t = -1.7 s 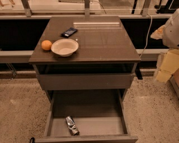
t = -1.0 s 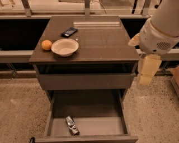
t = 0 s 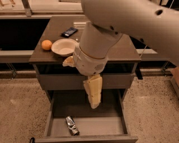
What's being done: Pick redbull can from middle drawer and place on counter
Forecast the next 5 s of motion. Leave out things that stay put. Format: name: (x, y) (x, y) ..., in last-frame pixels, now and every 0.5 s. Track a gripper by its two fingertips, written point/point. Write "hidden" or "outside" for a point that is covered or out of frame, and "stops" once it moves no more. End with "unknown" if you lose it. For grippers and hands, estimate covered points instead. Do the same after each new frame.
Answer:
robot gripper with yellow fingers: (63, 65)/(94, 108) (63, 73)/(97, 107) (62, 82)/(100, 106) (61, 89)/(102, 107) (59, 96)/(100, 110) (57, 105)/(98, 114) (56, 117)/(93, 120) (54, 124)/(90, 124) (53, 123)/(89, 122) (55, 122)/(90, 120) (60, 123)/(92, 117)

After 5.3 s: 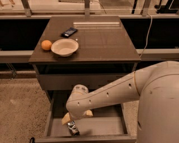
crumpled silver Red Bull can: (72, 126) (72, 126) (72, 126) (72, 126) (72, 126) (71, 126) (69, 126) (72, 119) (76, 110) (80, 100) (87, 87)
robot gripper with yellow fingers: (62, 124)/(92, 116) (60, 126)/(89, 116) (58, 129)/(85, 117) (58, 132)/(81, 119) (61, 131)/(79, 122) (64, 129)/(76, 123) (64, 128)/(74, 123) (67, 120)/(76, 117) (70, 110)/(79, 108) (74, 100)/(83, 98) (80, 87)/(89, 85)

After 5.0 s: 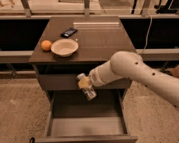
crumpled silver Red Bull can: (87, 87) (91, 69) (92, 59) (92, 52) (93, 41) (98, 35) (103, 29) (102, 33) (102, 34) (101, 38) (101, 43)
robot gripper with yellow fingers: (80, 87)/(89, 85) (84, 69)/(95, 67) (85, 59)/(97, 57) (85, 51)/(98, 49) (85, 40)/(99, 40) (91, 33)/(104, 35) (96, 27)/(109, 30) (96, 28)/(108, 35) (97, 27)/(107, 38) (97, 31)/(106, 42) (96, 36)/(105, 47)

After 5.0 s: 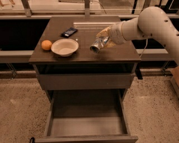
crumpled silver Red Bull can: (101, 43) (101, 45) (100, 46) (96, 61) (89, 112) stops
robot gripper with yellow fingers: (96, 36)/(105, 47) (97, 39)/(105, 50) (96, 39)/(104, 51) (94, 34)/(103, 51) (93, 24)/(106, 58) (93, 21)/(108, 57) (94, 12)/(115, 52) (93, 20)/(122, 57) (88, 28)/(120, 61) (89, 61)/(123, 82) (91, 93)/(125, 104)

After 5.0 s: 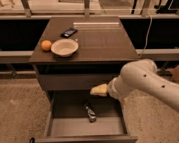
crumpled silver Red Bull can: (90, 112) (90, 112) (90, 112) (90, 112) (90, 112) (89, 112) (89, 112) (85, 112) (83, 113) (83, 110) (83, 106)
robot gripper with yellow fingers: (91, 93)/(125, 104) (90, 98)/(125, 108) (84, 102)/(118, 108) (71, 105)/(102, 107) (69, 109)/(96, 108) (72, 111)/(95, 111) (74, 114)/(94, 115) (77, 114)/(91, 114) (78, 114)/(88, 114) (79, 112)/(88, 112) (79, 107)/(88, 108)

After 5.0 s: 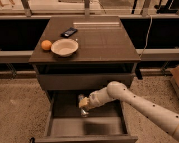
crumpled silver Red Bull can: (83, 106) (95, 98) (110, 88) (118, 68) (125, 49) (123, 34) (104, 27) (93, 34) (91, 40) (90, 43) (85, 44)
robot gripper with yellow fingers: (79, 107)/(88, 108) (91, 98)/(100, 100) (107, 89)/(114, 91) (114, 69)/(122, 72) (120, 48)/(131, 53) (118, 32)/(130, 38) (98, 25)/(112, 30) (87, 33)/(100, 38) (85, 38)/(97, 43) (84, 39)/(99, 46) (77, 34)/(100, 47)

